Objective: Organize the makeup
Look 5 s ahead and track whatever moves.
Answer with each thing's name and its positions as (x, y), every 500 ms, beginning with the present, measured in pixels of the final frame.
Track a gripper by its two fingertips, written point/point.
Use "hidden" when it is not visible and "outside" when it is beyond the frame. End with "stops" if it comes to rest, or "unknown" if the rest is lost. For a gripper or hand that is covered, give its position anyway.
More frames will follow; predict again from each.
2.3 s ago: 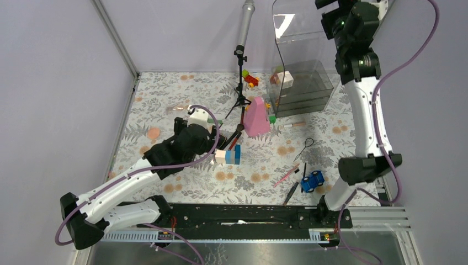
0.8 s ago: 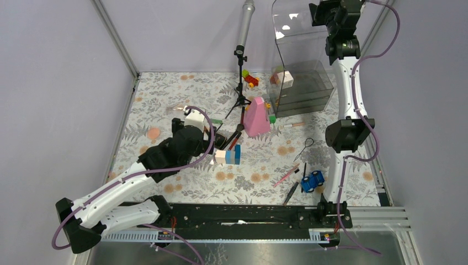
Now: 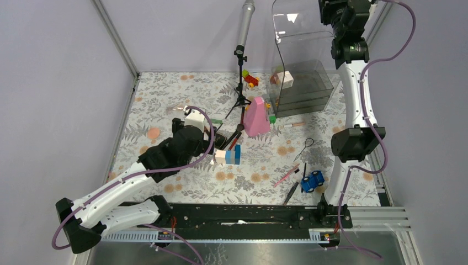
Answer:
robot's right gripper: outside outside outside/(312, 1) outside outside outside outside outside outside outside/(315, 2) (322, 12)/(322, 17)

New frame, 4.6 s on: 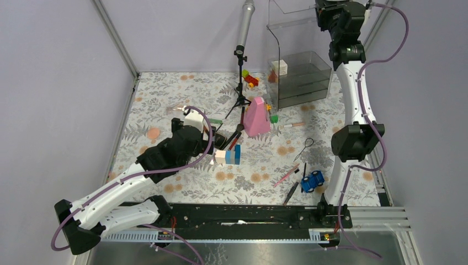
clear acrylic makeup organizer: (300, 56) (304, 59) (307, 65) (308, 69) stops
robot's left gripper: (188, 132)/(212, 137) (188, 132)/(212, 138) (189, 133)/(213, 138) (190, 133)/(213, 139) (190, 133)/(214, 139) (203, 119)/(226, 125) (237, 89)/(261, 94) (247, 94)/(269, 99) (255, 84)/(277, 89) (266, 68)/(289, 72) (273, 60)/(293, 61)
robot's right gripper: outside/(317, 3) (323, 21)/(323, 27) (319, 43)/(323, 57) (318, 65)/(324, 78) (324, 75)/(335, 89) (332, 71)/(350, 85) (347, 48)/(364, 62) (351, 44)/(364, 59) (352, 34)/(364, 49) (340, 34)/(350, 46) (335, 39)/(343, 50)

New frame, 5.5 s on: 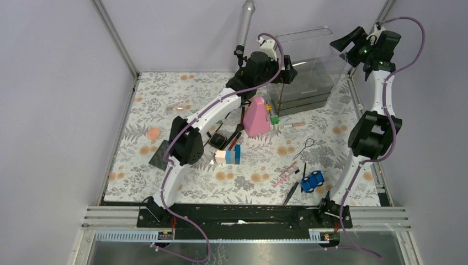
clear acrylic makeup organizer: (309, 71) (311, 76) (313, 82) stops
beige concealer tube: (294, 125) (294, 127) (295, 128) (296, 132) stops
robot's left gripper: (277, 70)/(296, 72) (279, 75)/(295, 79) (281, 78)/(297, 84) (270, 77)/(288, 82) (254, 95)/(274, 98) (210, 109)/(232, 115) (201, 117)/(223, 123) stops
robot's right gripper: (330, 44)/(339, 54) (330, 56)/(340, 67) (335, 69)/(348, 81) (349, 72)/(366, 86) (341, 94)/(354, 110) (324, 123)/(327, 137) (320, 123)/(321, 135) (314, 115)/(314, 125) (306, 116)/(305, 123) (307, 112)/(306, 119) (308, 108)/(307, 114)

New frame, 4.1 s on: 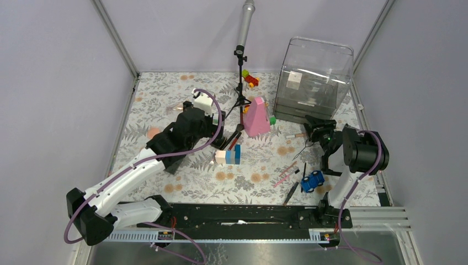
robot's left gripper: (201, 117)/(223, 123) (201, 117)/(224, 123) (202, 118)/(224, 125) (203, 119)/(225, 126) (203, 119)/(225, 126) (203, 119)/(225, 126) (204, 119)/(225, 126) (204, 119)/(226, 126) (204, 119)/(226, 126) (225, 131)/(243, 144) (268, 155)/(277, 175)
robot's right gripper: (306, 115)/(305, 122) (307, 111)/(306, 118) (308, 108)/(307, 113) (307, 109)/(307, 110) (307, 111)/(307, 111) (305, 124)/(305, 124) (305, 126)/(305, 130) (309, 119)/(314, 125) (310, 125)/(322, 131) (319, 123)/(333, 132) (326, 118)/(342, 127)

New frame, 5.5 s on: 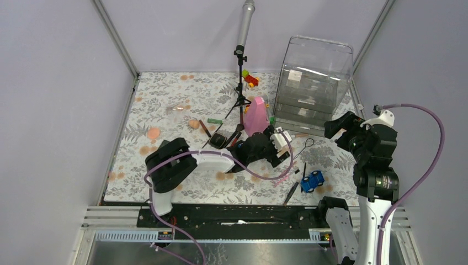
thin black wire loop tool: (304, 149) (304, 149) (304, 149) (304, 149) (304, 149) (304, 149) (304, 149) (304, 149) (307, 156) (309, 161) (309, 161)
robot's left gripper: (277, 139)/(287, 156) (276, 143)/(286, 158) (275, 135)/(287, 147) (282, 129)/(294, 141) (286, 129)/(297, 140) (289, 132)/(297, 141) (293, 139)/(295, 141) (294, 144)/(295, 146) (296, 156)/(297, 158) (287, 167)/(288, 170) (268, 170)/(270, 172)
robot's right gripper: (326, 122)/(343, 131) (326, 122)/(343, 131) (325, 122)/(343, 131) (325, 122)/(343, 131) (325, 122)/(344, 130) (326, 122)/(344, 130) (326, 122)/(345, 130) (326, 123)/(345, 131) (325, 124)/(344, 133) (324, 126)/(343, 134) (320, 129)/(336, 139)

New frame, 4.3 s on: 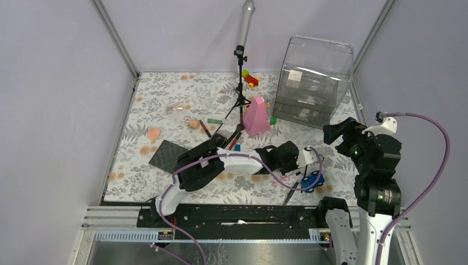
robot's left gripper: (292, 165)/(292, 168) (274, 170)/(275, 172) (259, 160)/(261, 162) (247, 151)/(249, 152) (237, 148)/(239, 150) stops
robot's right gripper: (325, 126)/(343, 134) (322, 128)/(339, 137) (318, 125)/(331, 136) (315, 114)/(320, 126) (316, 111)/(320, 122) (319, 115)/(326, 129) (320, 116)/(328, 131) (322, 121)/(329, 131) (323, 127)/(331, 136) (324, 121)/(336, 131) (324, 121)/(332, 126)

